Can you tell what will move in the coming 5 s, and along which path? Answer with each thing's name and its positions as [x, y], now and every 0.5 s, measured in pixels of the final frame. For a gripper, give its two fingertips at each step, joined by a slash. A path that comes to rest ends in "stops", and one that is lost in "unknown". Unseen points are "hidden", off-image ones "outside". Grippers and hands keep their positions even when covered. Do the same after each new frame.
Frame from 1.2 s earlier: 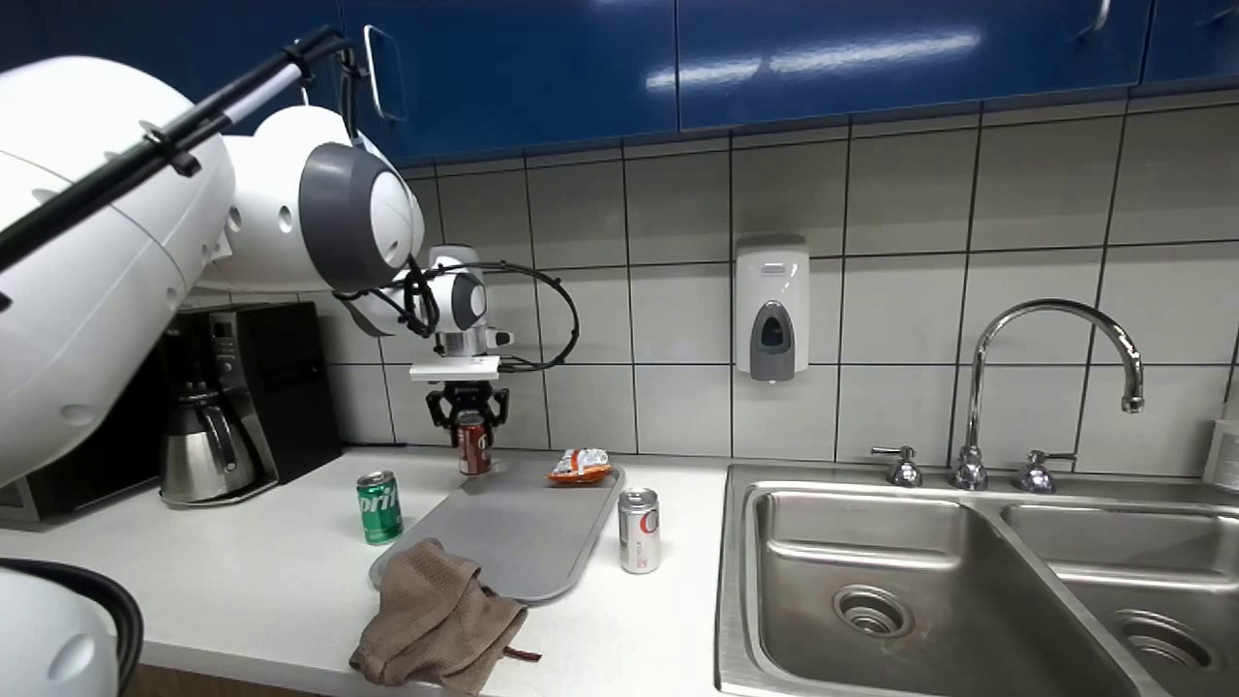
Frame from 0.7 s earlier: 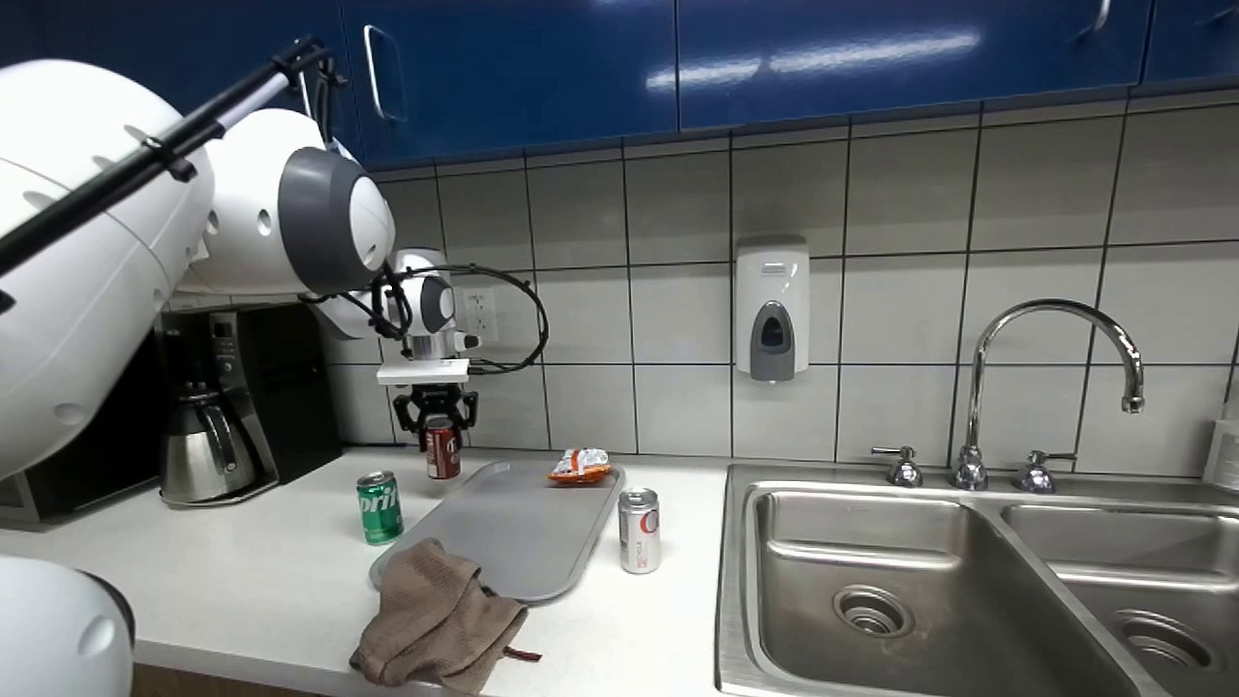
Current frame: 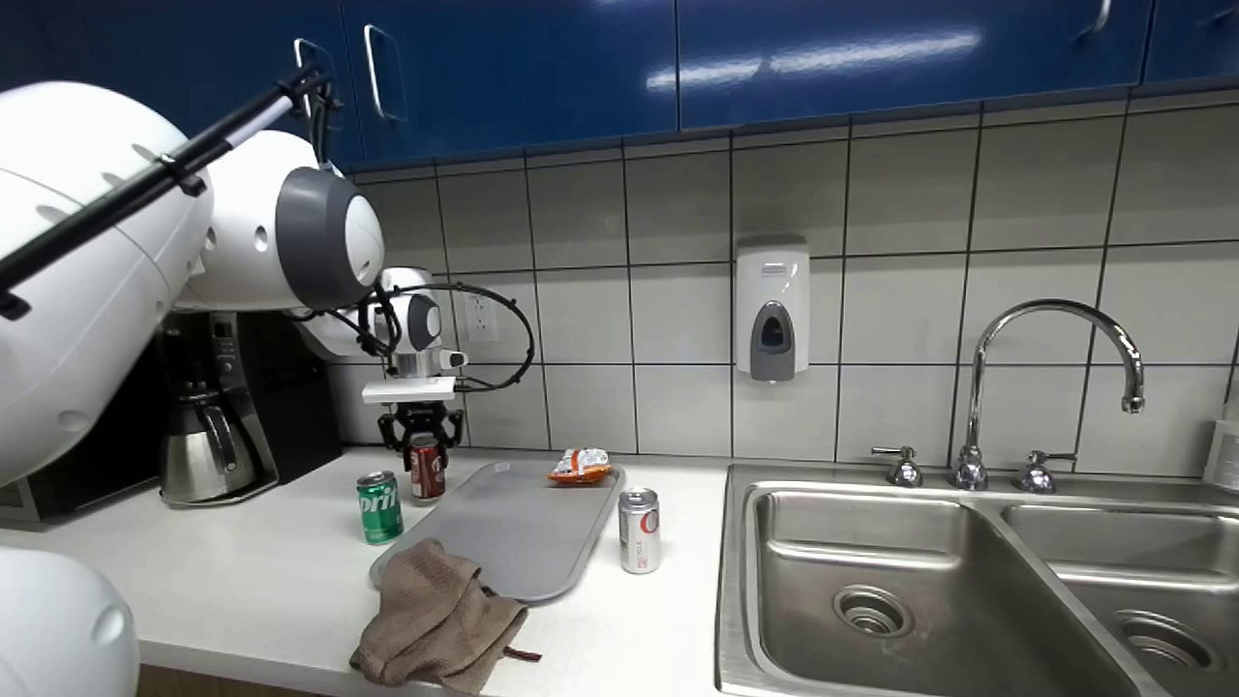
gripper: [445, 466]/[412, 469] [444, 472]/[410, 475] [452, 464]/[403, 471] [454, 443]/[405, 451] [460, 419]/[411, 427] [473, 418]/[423, 425] [490, 424]/[437, 430] [513, 437]/[457, 446] [551, 450]/[495, 463] stops

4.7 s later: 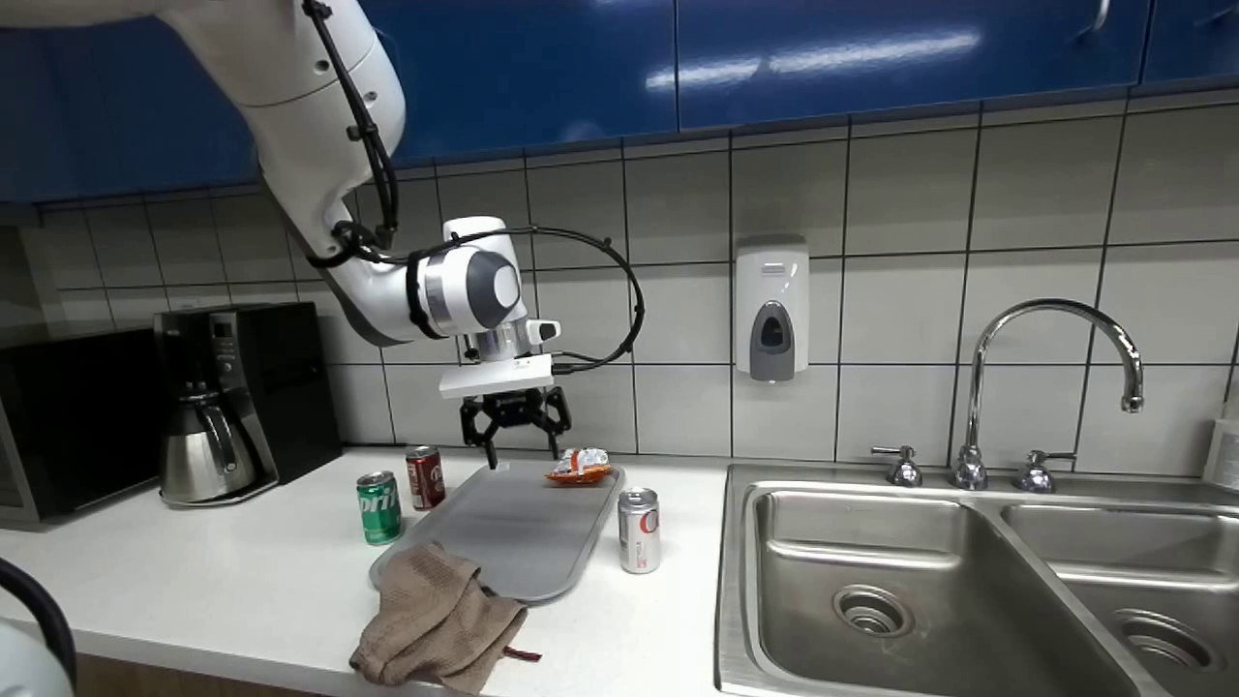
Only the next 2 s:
gripper: [555, 457]/[497, 467] [555, 457]/[497, 468] [555, 457]/[497, 468] [545, 466]/[486, 477] [530, 466]/[466, 478]

